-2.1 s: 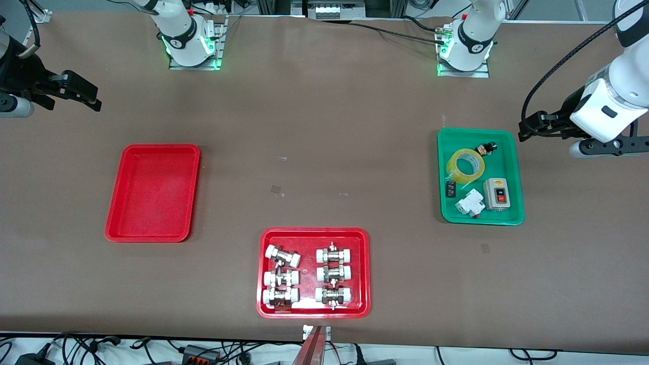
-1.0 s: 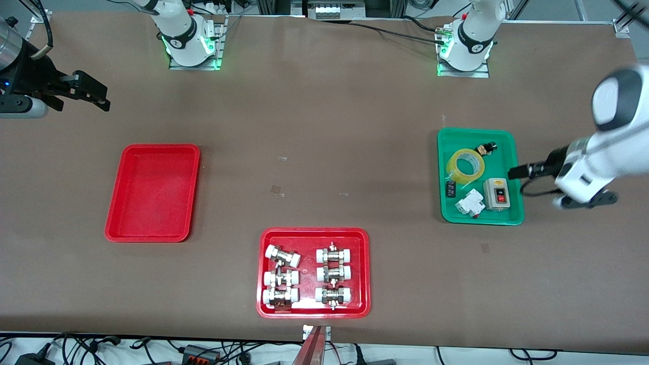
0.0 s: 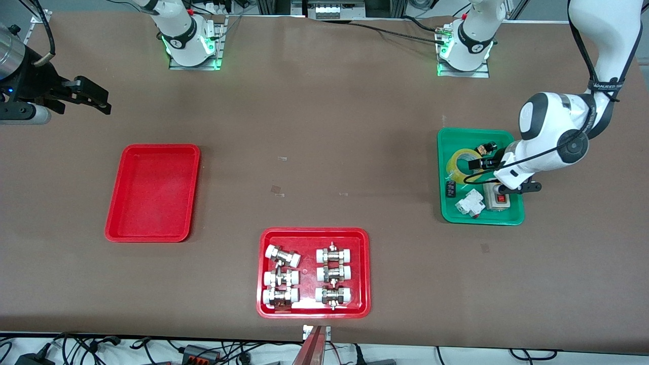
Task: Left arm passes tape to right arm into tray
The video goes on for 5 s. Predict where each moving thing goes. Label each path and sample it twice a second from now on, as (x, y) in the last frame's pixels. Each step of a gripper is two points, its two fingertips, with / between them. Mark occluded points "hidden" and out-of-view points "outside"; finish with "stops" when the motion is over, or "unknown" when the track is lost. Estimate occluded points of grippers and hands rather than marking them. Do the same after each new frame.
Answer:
yellow tape roll: (465, 165) (465, 165) (465, 165) (466, 165) (469, 163) (456, 158) (439, 152) (413, 151) (357, 166) (300, 180) (271, 196)
robot's left gripper: (470, 167)/(495, 165) (467, 166)/(492, 164) (466, 165)/(490, 164) (472, 164)/(483, 164) (478, 163)/(484, 163) (494, 160)/(501, 161) (512, 139)/(521, 140) (420, 155)/(428, 156) (342, 175)/(349, 176) (303, 170)/(309, 169) (278, 189)/(282, 186)
robot's right gripper: (65, 110)/(107, 110) (66, 110)/(108, 110) (66, 110)/(108, 110) (66, 110)/(109, 110) (67, 110)/(109, 110) (67, 110)/(109, 110) (67, 110)/(109, 110) (68, 111)/(110, 112) (96, 114)/(133, 111) (156, 147)/(181, 137) (203, 181)/(222, 171)

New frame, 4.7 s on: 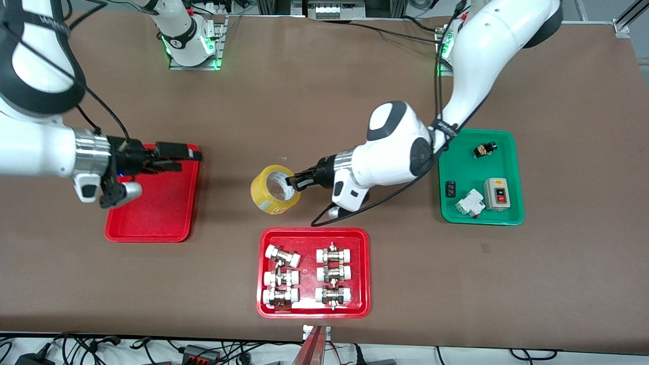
yellow tape roll: (275, 190) (267, 202) (267, 203) (267, 203) (268, 204) (239, 203) (188, 193) (163, 185) (158, 187) stops
robot's left gripper: (287, 181)/(292, 178) (275, 192)/(280, 188) (275, 193)/(280, 189) (277, 194)/(281, 191) (279, 202)/(287, 195) (352, 226)/(370, 206) (433, 201)/(457, 183) (485, 171)/(521, 169) (438, 153)/(474, 156) (441, 153)/(480, 161) (454, 164)/(494, 175)
robot's right gripper: (181, 166)/(200, 156) (224, 192)/(243, 182) (240, 202)/(261, 193) (247, 202)/(259, 196) (247, 202)/(259, 197) (232, 205)/(243, 200) (159, 192)/(166, 186) (144, 184)/(149, 176) (141, 193)/(150, 180) (121, 202)/(138, 183) (80, 167)/(111, 152)

